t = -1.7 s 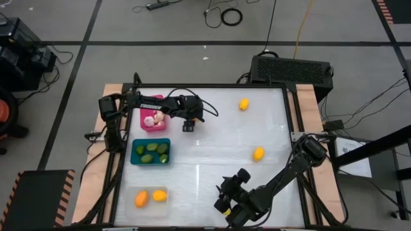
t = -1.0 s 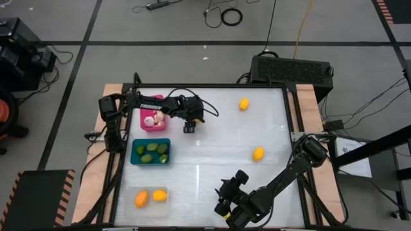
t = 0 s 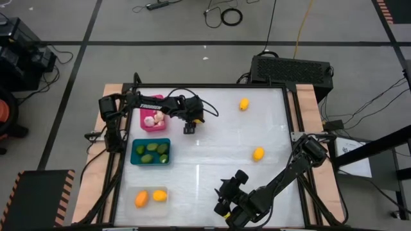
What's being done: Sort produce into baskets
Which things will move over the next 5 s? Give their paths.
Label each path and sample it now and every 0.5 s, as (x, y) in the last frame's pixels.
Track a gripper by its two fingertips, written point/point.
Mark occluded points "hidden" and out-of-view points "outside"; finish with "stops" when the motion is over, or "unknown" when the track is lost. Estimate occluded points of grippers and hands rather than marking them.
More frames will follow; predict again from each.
yellow mango: (197, 119) (198, 120) (200, 121) (201, 122) (202, 121) (202, 121) (202, 121) (202, 121) (168, 147) (148, 177) (145, 195)
robot's left gripper: (195, 115)/(195, 124) (196, 118)/(196, 127) (198, 120)/(198, 129) (200, 117)/(200, 124) (203, 112)/(204, 123) (202, 116)/(205, 128) (202, 118)/(204, 128) (204, 119)/(205, 125) (175, 140)/(173, 146) (147, 179)/(145, 184) (152, 187)/(150, 194)

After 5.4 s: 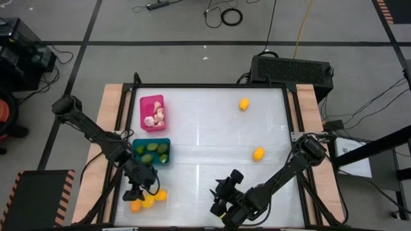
yellow mango: (244, 104) (244, 104) (244, 104) (244, 104) (244, 104) (244, 104) (244, 104) (243, 105) hidden hidden (190, 148)
robot's left gripper: (149, 190)/(144, 200) (181, 174)/(174, 186) (192, 152)/(188, 165) (195, 142)/(192, 155) (197, 138)/(195, 151) (197, 138)/(194, 151) (197, 138)/(194, 151) (197, 138)/(194, 151) (197, 139)/(194, 151) (187, 123)/(186, 135) (180, 117)/(179, 129)
robot's right gripper: (210, 189)/(216, 180) (219, 174)/(224, 166) (243, 143)/(251, 137) (259, 118)/(268, 117) (246, 97)/(253, 98) (240, 97)/(248, 98) (240, 98)/(252, 98) (236, 104)/(249, 104) (240, 104)/(247, 104) (224, 109)/(231, 107) (185, 155)/(189, 149)

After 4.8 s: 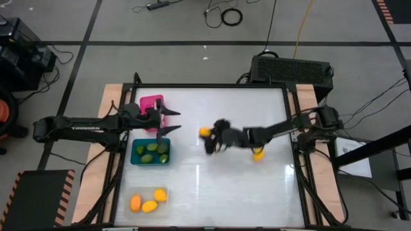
yellow mango: (205, 132) (166, 173) (155, 184) (155, 193) (157, 201) (159, 209) stops
yellow mango: (258, 153) (258, 153) (258, 153) hidden hidden hidden hidden hidden hidden (237, 150) (199, 169)
robot's left gripper: (181, 115)/(181, 127) (175, 126)/(171, 138) (171, 126)/(166, 138) (171, 126)/(166, 138) (172, 127)/(166, 140) (177, 133)/(171, 145) (183, 134)/(177, 146) stops
robot's right gripper: (201, 133)/(206, 129) (162, 177)/(165, 168) (148, 190)/(151, 180) (157, 198)/(159, 185) (208, 165)/(215, 155) (240, 149)/(252, 148) (252, 151)/(263, 153) (255, 151)/(266, 153) (253, 151)/(263, 153) (245, 151)/(252, 152) (187, 167)/(191, 160)

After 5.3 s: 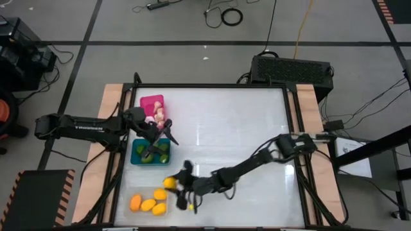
yellow mango: (170, 184) (158, 194) (153, 198) stops
robot's left gripper: (178, 145)/(170, 156) (177, 146)/(169, 156) (177, 146)/(169, 157) (177, 146)/(169, 156) (179, 142)/(172, 153) (179, 142)/(172, 153) (180, 138)/(174, 150) (181, 133)/(176, 145) (177, 131)/(174, 139) (172, 130)/(171, 132) (172, 128)/(172, 128)
robot's right gripper: (166, 186)/(168, 178) (148, 203)/(148, 193) (148, 205)/(148, 192) (166, 191)/(169, 179) (203, 165)/(206, 158) (223, 145)/(224, 144) (230, 141)/(230, 141) (234, 138)/(234, 138) (232, 136)/(232, 136) (236, 139)/(236, 139) (247, 135)/(247, 135)

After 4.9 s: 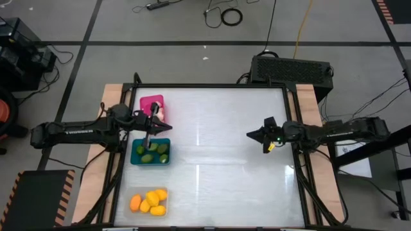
robot's left gripper: (172, 128)/(172, 128) (172, 130)/(172, 130) (171, 129)/(171, 129) (175, 133)/(175, 133) (179, 136)/(179, 136) (184, 136)/(184, 136) (188, 129)/(188, 129) stops
robot's right gripper: (245, 135)/(245, 135) (252, 133)/(252, 133) (253, 134)/(253, 134) (253, 136)/(253, 136) (253, 140)/(253, 140) stops

